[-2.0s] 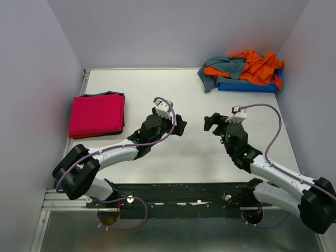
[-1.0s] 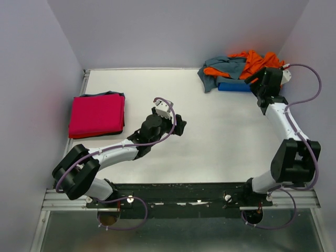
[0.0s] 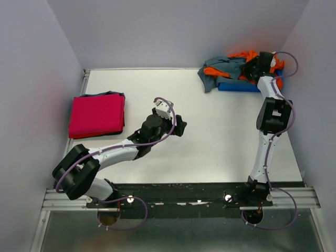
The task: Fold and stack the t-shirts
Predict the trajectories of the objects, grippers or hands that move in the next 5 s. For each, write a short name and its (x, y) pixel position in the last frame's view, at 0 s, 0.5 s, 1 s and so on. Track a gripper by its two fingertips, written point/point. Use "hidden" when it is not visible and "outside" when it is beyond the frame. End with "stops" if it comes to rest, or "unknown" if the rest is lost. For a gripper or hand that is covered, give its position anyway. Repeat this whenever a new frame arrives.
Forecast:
grey-blue t-shirt: (225, 71) (225, 71) (225, 71) (225, 70) (224, 72) (222, 74) (222, 76) (222, 80) (221, 91) stops
orange t-shirt: (248, 69) (248, 69) (246, 71) (245, 72) (238, 79) (234, 82) (231, 87) (231, 100) (236, 106) stops
orange t-shirt: (259, 66) (259, 66) (259, 66) (257, 67) (254, 67) (254, 67) (253, 68) (250, 69) (247, 70) stops
robot's left gripper: (171, 117)/(186, 123) (171, 118)/(186, 123) (171, 118)/(186, 123) (171, 118)/(185, 124) (171, 118)/(186, 123) (172, 117)/(186, 123) (170, 116)/(185, 121) (164, 115)/(180, 118) (171, 117)/(186, 123) (186, 103)/(202, 106) (182, 104)/(194, 104)
robot's right gripper: (240, 67)/(243, 73) (236, 69)/(238, 72) (236, 65)/(236, 65) (243, 47)/(243, 47) (231, 72)/(235, 79) (232, 77)/(232, 77) (197, 69)/(197, 69) (202, 69)/(202, 69) (208, 95)/(219, 99) (230, 108)/(241, 114) (231, 114)/(241, 120)

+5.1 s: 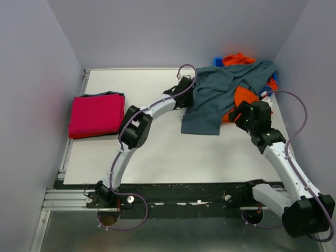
grey-blue t-shirt: (220, 93) (219, 93) (223, 87) (196, 82) (149, 109) (160, 126) (160, 127) (161, 128) (163, 128) (164, 127) (168, 125)
orange t-shirt: (237, 107) (237, 107) (235, 108) (232, 109) (229, 109) (228, 107) (220, 107) (220, 99) (244, 70) (235, 84) (235, 84)
robot's left gripper: (187, 105)/(191, 105) (190, 87)/(190, 87) (195, 77)/(195, 77) (172, 47)/(172, 47) (164, 52)/(164, 52) (174, 99)/(174, 99) (179, 104)/(179, 104) (177, 103)/(177, 103) (180, 104)/(180, 104) (182, 103)/(182, 103) (197, 107)/(197, 107)
robot's right gripper: (230, 114)/(241, 120) (232, 114)/(241, 122) (231, 109)/(234, 112) (227, 108)/(235, 117) (226, 105)/(234, 115) (233, 99)/(233, 99) (223, 90)/(223, 90) (235, 51)/(235, 51) (257, 29)/(267, 42) (242, 78)/(253, 89) (232, 107)/(244, 118)

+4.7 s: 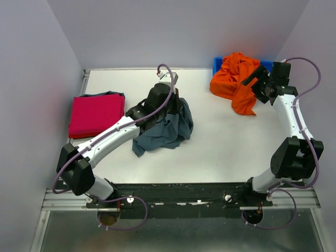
grey-blue t-shirt: (164, 127) (170, 124) (185, 109) (186, 118) (186, 125) stops
orange t-shirt: (235, 84) (235, 84) (235, 84) (235, 84) (235, 84) (235, 84) (237, 81) (239, 78) (241, 77) stops
robot's left gripper: (182, 104)/(182, 104) (213, 96)/(213, 96) (141, 44)/(141, 44) (143, 119)/(143, 119) (132, 105)/(132, 105) (134, 103)/(134, 103) (133, 101)/(133, 101) (137, 102)/(137, 102) (137, 92)/(137, 92) stops
robot's right gripper: (242, 83)/(254, 95) (234, 105)/(245, 115) (235, 102)/(246, 112) (223, 119)/(234, 127) (227, 124)/(237, 131) (234, 101)/(244, 110) (246, 96)/(246, 96) (266, 51)/(268, 55) (249, 81)/(258, 94) (226, 130)/(234, 138) (227, 137)/(234, 143)

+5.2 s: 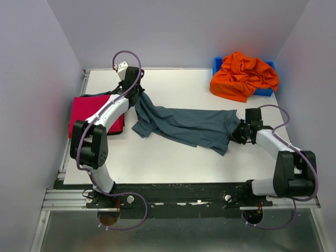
grey-blue t-shirt: (186, 123) (183, 118) stops
robot's left gripper: (136, 89)/(136, 89) (136, 84)/(136, 84) (133, 85)/(143, 80) (130, 91)/(140, 85) (129, 106)/(140, 99) (127, 120)/(134, 116) (142, 124)/(151, 121) (146, 123)/(154, 123) (146, 124)/(153, 123) (149, 124)/(153, 125) (151, 124)/(151, 124)
robot's right gripper: (229, 137)/(230, 138) (232, 107)/(232, 108) (228, 125)/(234, 130) (226, 131)/(229, 134) (230, 128)/(230, 128) (234, 131)/(234, 131) (232, 132)/(232, 132) stops

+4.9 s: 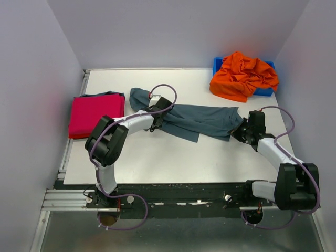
grey-blue t-shirt: (184, 117) (188, 117) (195, 111) (216, 127) (214, 132) stops
robot's left gripper: (151, 125)/(151, 125) (145, 111)/(145, 111) (110, 58)/(110, 58) (111, 80)/(121, 76) (143, 106)/(156, 102) (158, 102)/(169, 98) (166, 107)/(173, 104) (171, 105)/(171, 105) (170, 101)/(171, 101) stops
robot's right gripper: (230, 132)/(230, 132) (232, 120)/(232, 120) (248, 81)/(248, 81) (250, 91)/(250, 91) (241, 131)/(241, 131) (238, 131)/(238, 131) (237, 129)/(237, 129) (236, 130)/(236, 130) (234, 128)/(237, 131) (235, 122)/(240, 128) (235, 121)/(242, 130)

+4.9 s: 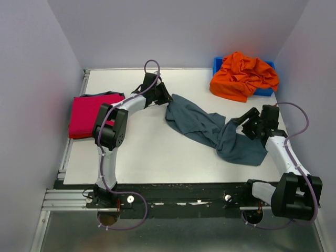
grey-blue t-shirt: (215, 131) (215, 131) (215, 131) (215, 131) (214, 125) (189, 93) (177, 99) (184, 122) (190, 76) (191, 69) (182, 96)
robot's left gripper: (170, 101)/(172, 100) (171, 103)/(171, 103) (171, 102)/(171, 102) (170, 99)/(170, 99) (159, 85)/(159, 85) (115, 30)/(115, 30) (53, 34)/(53, 34) (112, 21)/(112, 21) outside (137, 41)/(137, 41) (124, 93)/(124, 93)
robot's right gripper: (235, 121)/(242, 130) (237, 118)/(244, 128) (237, 115)/(242, 124) (239, 119)/(240, 122) (247, 112)/(247, 112) (276, 62)/(276, 62) (323, 85)/(323, 85) (273, 66)/(273, 66) (268, 37)/(268, 37) (251, 60)/(251, 60) (242, 111)/(242, 111)

